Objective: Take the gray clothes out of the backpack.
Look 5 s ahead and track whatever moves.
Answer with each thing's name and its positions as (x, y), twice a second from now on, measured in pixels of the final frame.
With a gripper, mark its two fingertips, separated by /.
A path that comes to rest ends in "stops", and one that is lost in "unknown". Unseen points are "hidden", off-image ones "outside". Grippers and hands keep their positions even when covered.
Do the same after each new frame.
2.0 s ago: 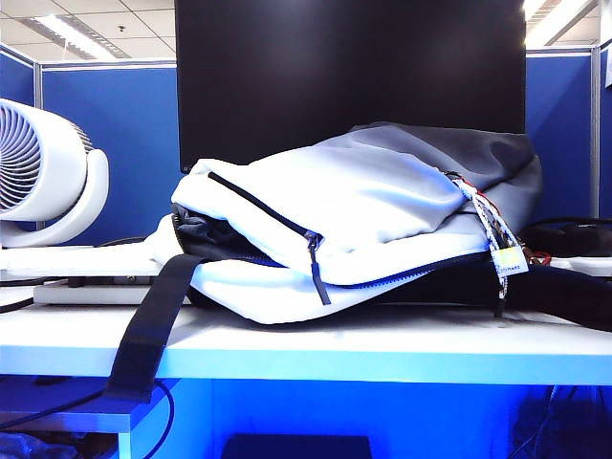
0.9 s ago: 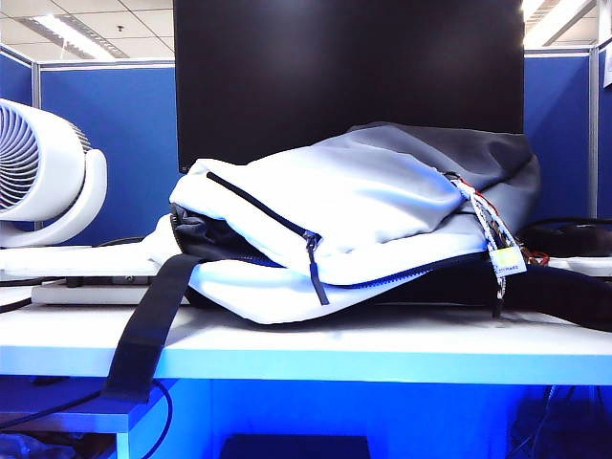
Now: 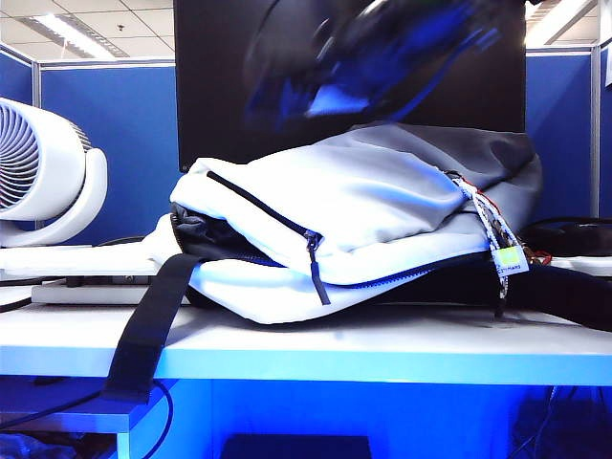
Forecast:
white and gray backpack: (350, 224) (350, 224) (350, 218) (348, 203) (347, 196) (345, 192) (346, 191) (352, 195) (355, 197) (351, 201) (342, 214)
gray clothes: (285, 222) (285, 222) (285, 218) (288, 212) (290, 209) (291, 207) (284, 203) (261, 195) (142, 161) (61, 152) (67, 186)
robot's left gripper: outside outside outside outside (100, 140)/(151, 126) (263, 179)/(306, 176) (315, 198)/(345, 200) (291, 170)/(294, 169) (126, 46)/(130, 46) (48, 44)/(52, 45) (94, 130)/(142, 129)
robot's right gripper: (244, 115)/(302, 106) (214, 217)/(268, 182) (265, 181)/(268, 179) (309, 62)/(313, 63) (289, 63)/(292, 65) (287, 28)/(291, 30) (289, 38)/(292, 40) (346, 53)/(350, 54) (361, 63)/(364, 64) (346, 75)/(349, 77) (314, 78)/(343, 94)

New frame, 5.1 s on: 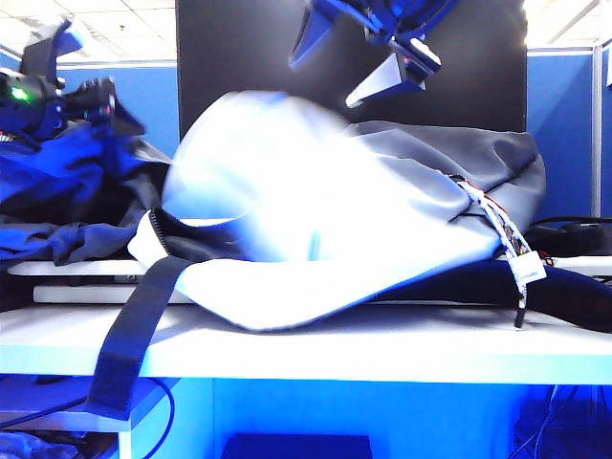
white and gray backpack: (340, 217) (346, 230) stops
robot's left gripper: (109, 131)/(151, 124) (50, 113)/(91, 98) outside outside outside outside outside outside outside outside outside
robot's right gripper: (291, 60)/(348, 97) outside/(362, 17) outside outside outside outside outside (538, 58)/(539, 59) (598, 147)/(599, 147) outside outside

